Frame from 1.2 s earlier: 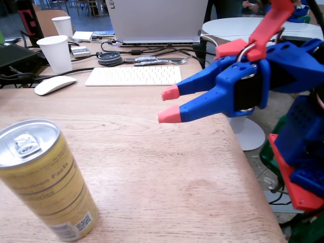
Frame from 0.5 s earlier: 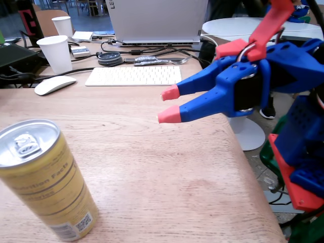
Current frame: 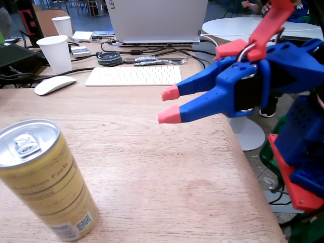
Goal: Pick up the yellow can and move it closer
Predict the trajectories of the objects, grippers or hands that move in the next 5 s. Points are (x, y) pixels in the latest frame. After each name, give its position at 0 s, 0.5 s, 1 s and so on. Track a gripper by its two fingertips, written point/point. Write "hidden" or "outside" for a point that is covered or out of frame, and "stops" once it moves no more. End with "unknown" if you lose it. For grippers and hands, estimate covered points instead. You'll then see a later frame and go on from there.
gripper: (160, 108)/(162, 104) (160, 110)/(162, 106) (161, 134)/(163, 128) (160, 186)/(160, 174) (144, 176)/(145, 166) (124, 161)/(124, 152) (133, 164)/(133, 155) (134, 152)/(135, 130) (100, 147)/(111, 126) (57, 151)/(78, 128) (8, 172)/(41, 141)

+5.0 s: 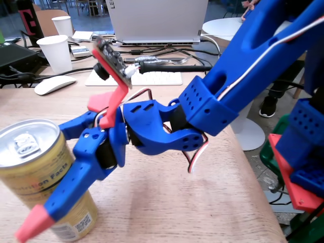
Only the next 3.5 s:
yellow can: (48, 180) (36, 202) (30, 203) (27, 206) (25, 209) (24, 209) (27, 201) (32, 189)
gripper: (8, 172)/(41, 141) outside/(0, 184) outside outside outside/(5, 176) outside/(17, 199) outside outside

